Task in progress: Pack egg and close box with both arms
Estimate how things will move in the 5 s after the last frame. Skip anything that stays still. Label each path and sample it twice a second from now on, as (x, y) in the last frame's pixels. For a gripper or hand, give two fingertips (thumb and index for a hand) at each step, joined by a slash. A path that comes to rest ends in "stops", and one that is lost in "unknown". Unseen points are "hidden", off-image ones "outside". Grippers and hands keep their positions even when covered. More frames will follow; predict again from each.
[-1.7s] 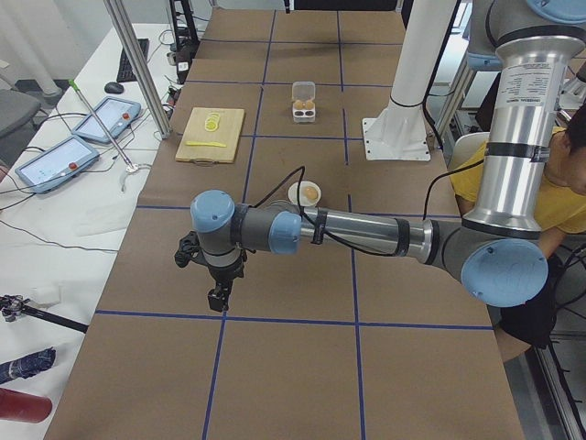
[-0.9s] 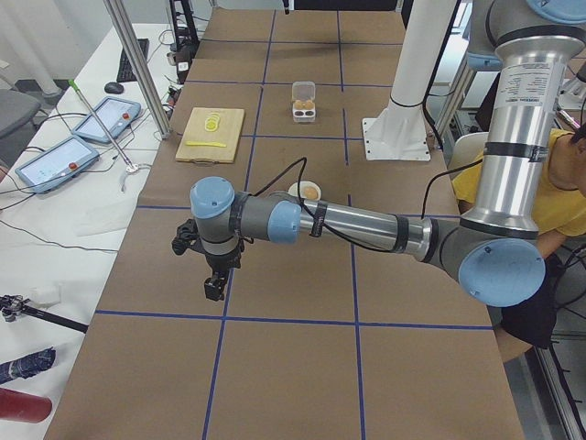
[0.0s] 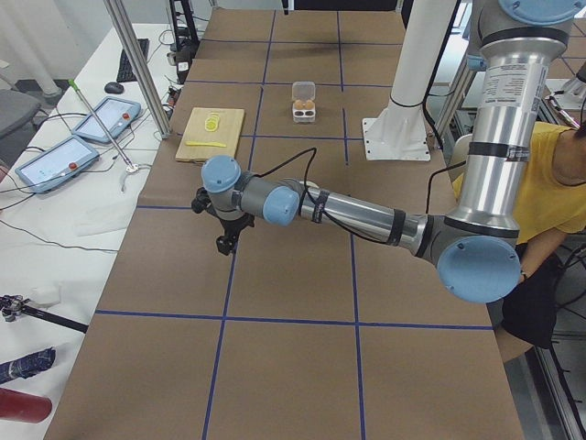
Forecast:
hand on the left: outside (499, 288)/(493, 296) (501, 287)/(496, 296) (503, 286)/(499, 296) (504, 286)/(501, 296) (505, 286)/(502, 296) (506, 286)/(504, 296) (509, 286)/(507, 296) (513, 284)/(510, 294) stops
hand on the right: outside (500, 282)/(495, 292) (502, 280)/(498, 290) (505, 277)/(501, 287) (506, 277)/(503, 287) (507, 276)/(503, 287) (508, 276)/(504, 287) (510, 275)/(507, 285) stops
robot's left gripper: (236, 247)/(253, 224) (265, 212)/(282, 193) (289, 197)/(303, 181) (303, 197)/(314, 185) (303, 197)/(314, 185) (303, 198)/(313, 186) stops

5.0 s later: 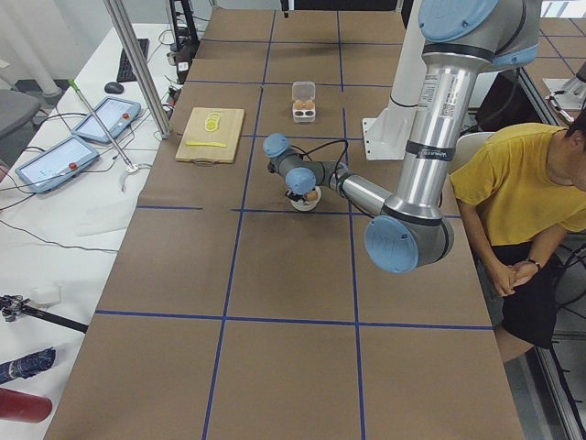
brown egg: (309, 193) (303, 189) (299, 185) hidden hidden (302, 114) (305, 111) (309, 107) stops
hand on the right: (514, 274)/(511, 285) (511, 274)/(509, 286) (509, 274)/(508, 286) (508, 274)/(507, 287) (508, 272)/(507, 286) (507, 270)/(507, 285) stops
robot's left gripper: (304, 200)/(313, 190) (304, 197)/(312, 188) (282, 181)/(290, 172) (274, 156)/(278, 146) (283, 136)/(286, 127) (293, 124)/(297, 116) (301, 115)/(304, 107) (304, 109)/(308, 101) stops

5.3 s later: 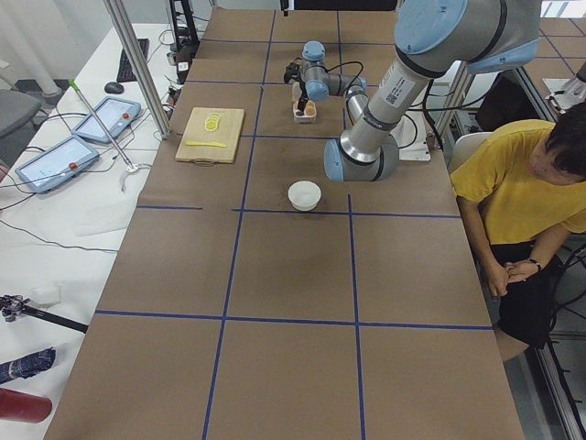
hand on the right: (505, 267)/(505, 281) (507, 270)/(506, 283) (509, 272)/(507, 285) (510, 275)/(508, 287) (511, 274)/(510, 287) (512, 278)/(511, 290) (513, 284)/(513, 294) outside outside outside outside
robot's left gripper: (302, 111)/(310, 96) (288, 124)/(295, 108) (266, 135)/(275, 119) (259, 139)/(269, 122) (256, 140)/(266, 123) (246, 153)/(257, 136) (221, 189)/(236, 172) (204, 227)/(223, 207) (208, 266)/(227, 241) (221, 284)/(239, 257) (231, 293)/(247, 265)
robot's right gripper: (286, 16)/(283, 10) (281, 30)/(280, 25) (285, 67)/(285, 63) (291, 91)/(291, 91) (296, 101)/(296, 101) (285, 77)/(286, 76) (273, 52)/(276, 47) (269, 29)/(270, 22) (270, 17)/(271, 11) (272, 12)/(272, 5) (278, 3)/outside

